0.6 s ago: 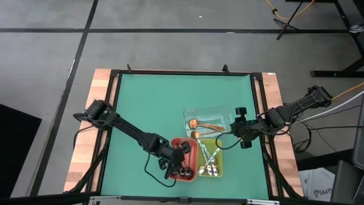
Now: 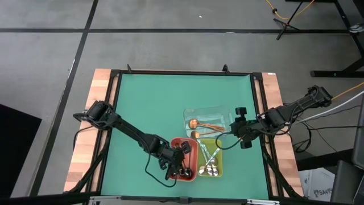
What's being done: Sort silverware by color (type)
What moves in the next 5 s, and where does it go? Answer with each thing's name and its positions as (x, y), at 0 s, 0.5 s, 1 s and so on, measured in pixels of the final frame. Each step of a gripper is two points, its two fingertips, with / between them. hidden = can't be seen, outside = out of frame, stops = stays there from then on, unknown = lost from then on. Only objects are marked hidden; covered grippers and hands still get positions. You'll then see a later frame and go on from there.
robot's left gripper: (185, 158)/(184, 159) (189, 149)/(188, 150) (168, 115)/(168, 117) (140, 100)/(140, 102) (133, 103)/(133, 104) (138, 107)/(138, 108) (145, 109)/(145, 110) (146, 105)/(146, 106) (147, 108)/(147, 109) stops
robot's right gripper: (231, 131)/(230, 126) (231, 131)/(230, 126) (231, 131)/(230, 126) (231, 131)/(230, 126) (231, 131)/(230, 126) (231, 131)/(230, 126) (229, 125)/(229, 120) (239, 109)/(240, 103) (257, 98)/(257, 93) (246, 109)/(247, 104) (239, 116)/(239, 111)

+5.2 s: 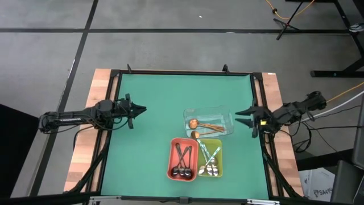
robot's right gripper: (235, 119)/(236, 114) (229, 122)/(229, 117) (227, 119)/(228, 115) (225, 117)/(225, 112) stops

